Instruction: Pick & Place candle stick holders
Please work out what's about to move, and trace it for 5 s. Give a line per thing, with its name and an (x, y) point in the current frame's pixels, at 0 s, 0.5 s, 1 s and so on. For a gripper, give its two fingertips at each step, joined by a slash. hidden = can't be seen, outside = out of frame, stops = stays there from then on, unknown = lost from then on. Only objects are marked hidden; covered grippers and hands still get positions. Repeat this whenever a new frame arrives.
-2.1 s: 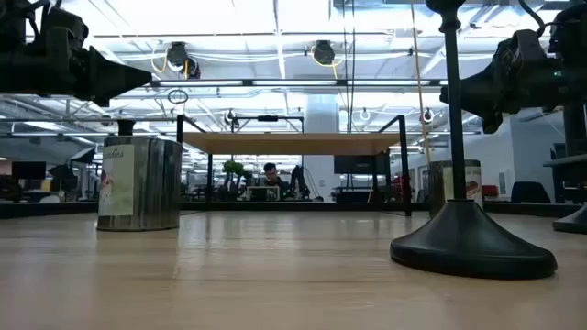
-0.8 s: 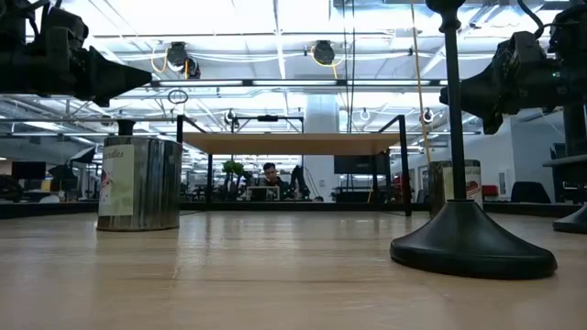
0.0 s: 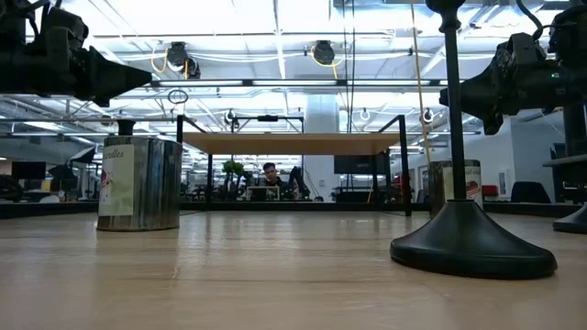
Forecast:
robot's left gripper: (152, 77)/(152, 76) (152, 77)/(152, 76) (152, 77)/(152, 76) (152, 78)/(152, 76) (152, 78)/(152, 76) (153, 76)/(152, 75) (153, 92)/(152, 92) (146, 107)/(148, 102) (128, 150)/(139, 145) (119, 156)/(133, 156) (131, 161)/(137, 160)
robot's right gripper: (443, 98)/(442, 103) (443, 99)/(442, 103) (443, 99)/(442, 103) (443, 98)/(442, 103) (443, 99)/(442, 103) (442, 90)/(441, 95) (467, 25)/(456, 38) (481, 9)/(459, 29) (471, 30)/(452, 48) (468, 36)/(449, 53) (468, 36)/(449, 53)

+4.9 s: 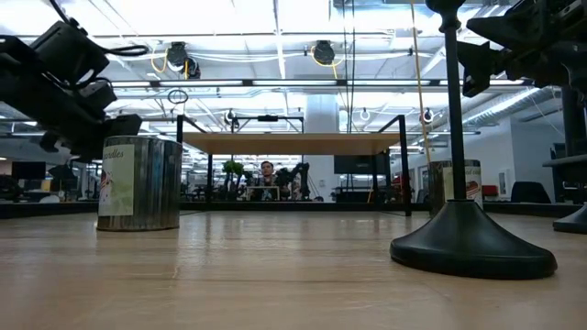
black candlestick holder: (127, 172) (131, 159) (151, 88) (199, 40) (236, 92) (234, 104) stops
robot's left gripper: (127, 158)/(137, 158) (145, 154)/(146, 153) (155, 72)/(155, 72) (216, 21)/(216, 21) (243, 84)/(243, 84) (243, 104)/(244, 103) (236, 112)/(241, 111) (218, 107)/(227, 107) (221, 56)/(222, 46) (235, 57)/(235, 46) (257, 63)/(260, 51)
robot's right gripper: (467, 36)/(449, 53) (467, 36)/(449, 53) (467, 36)/(449, 53) (459, 31)/(444, 48) (452, 52)/(438, 67) (450, 56)/(437, 72) (454, 54)/(439, 71) (479, 42)/(456, 60) outside/(504, 18) (573, 10)/(509, 40) outside/(549, 36)

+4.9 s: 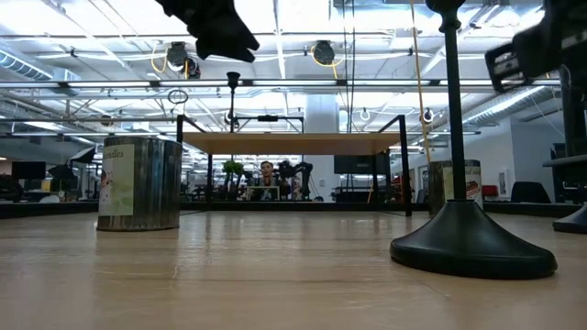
black candlestick holder: (584, 165) (584, 165) (585, 164) (523, 115) (464, 61) (395, 47) (359, 74) (361, 95) (362, 98) (362, 103) (355, 108)
robot's left gripper: (256, 60)/(259, 48) (260, 63)/(263, 50) (261, 55)/(264, 41) (263, 53)/(265, 40) (266, 48)/(269, 35) (270, 42)/(273, 28) stops
robot's right gripper: outside/(557, 23) outside/(545, 98) outside/(563, 127) (479, 70)/(472, 73) outside/(420, 2) (354, 1)/(355, 4) (326, 43)/(328, 45) (336, 72)/(338, 73) (338, 74)/(340, 76) (337, 79)/(340, 81) (336, 87)/(340, 89)

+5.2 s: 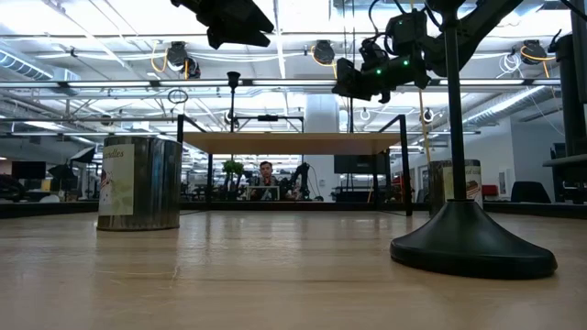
black candlestick holder: (462, 154) (462, 154) (462, 154) (462, 154) (462, 154) (462, 154) (442, 123) (400, 101) (350, 99) (301, 96) (302, 100)
robot's left gripper: (270, 42)/(272, 29) (263, 52)/(265, 40) (248, 51)/(244, 36) (236, 51)/(233, 37) (238, 51)/(237, 38) (237, 52)/(238, 37) (234, 44)/(238, 23) (226, 29)/(231, 5) stops
robot's right gripper: (335, 86)/(341, 89) (346, 81)/(356, 85) (378, 74)/(384, 81) (465, 43)/(433, 69) (511, 73)/(457, 101) (532, 61)/(453, 97) (474, 81)/(469, 83) (331, 51)/(331, 51) (295, 57)/(296, 57) (305, 92)/(305, 93) (304, 97)/(305, 97)

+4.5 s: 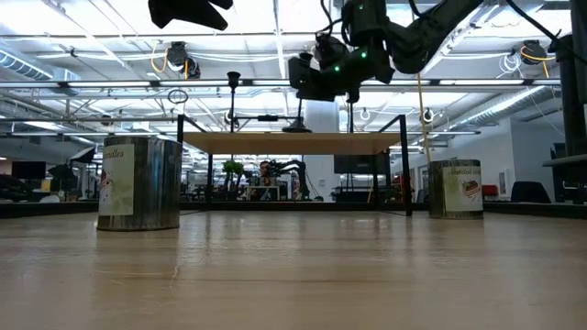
silver candle jar with pale green label: (139, 183) (139, 183) (139, 183) (139, 183) (139, 183) (139, 183) (153, 168) (185, 129) (218, 89) (263, 73) (234, 105)
robot's left gripper: (227, 27)/(230, 6) (227, 27)/(230, 7) (227, 27)/(231, 7) (227, 27)/(231, 7) (206, 43)/(209, 24) (179, 99)/(184, 82) (152, 145)/(159, 142) (154, 160)/(157, 160) (212, 83)/(212, 83) (277, 51)/(277, 51) (247, 95)/(247, 95)
robot's right gripper: (305, 92)/(305, 93) (304, 97)/(305, 97) (307, 101)/(308, 101) (306, 106)/(311, 107) (308, 117)/(318, 118) (312, 108)/(323, 110) (340, 87)/(345, 93) (386, 69)/(384, 80) (420, 46)/(411, 60) (431, 41)/(418, 56) (431, 51)/(418, 65)

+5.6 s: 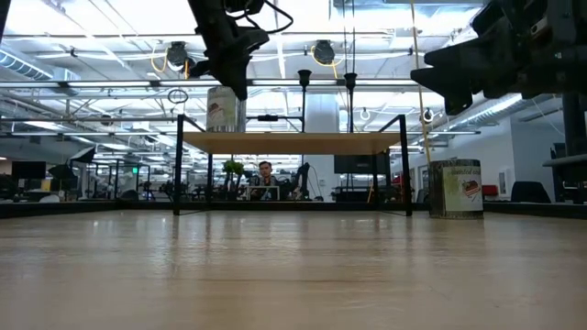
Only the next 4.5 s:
silver candle jar with red-pictured label: (456, 189) (456, 189) (456, 189) (460, 189) (464, 188) (469, 188) (405, 95) (365, 99) (371, 111) (369, 111)
robot's left gripper: (243, 101)/(245, 100) (242, 98)/(247, 95) (257, 66)/(262, 63) (279, 31)/(283, 27) (283, 21)/(287, 16) (283, 20)/(287, 16) (286, 11)/(289, 5) stops
robot's right gripper: (431, 58)/(418, 72) (429, 58)/(415, 75) (411, 95)/(408, 104) (448, 139)/(449, 141) (458, 164)/(457, 162) (460, 157)/(460, 157) (412, 66)/(412, 66) (367, 81)/(367, 81) (367, 95)/(367, 95) (359, 90)/(359, 91)

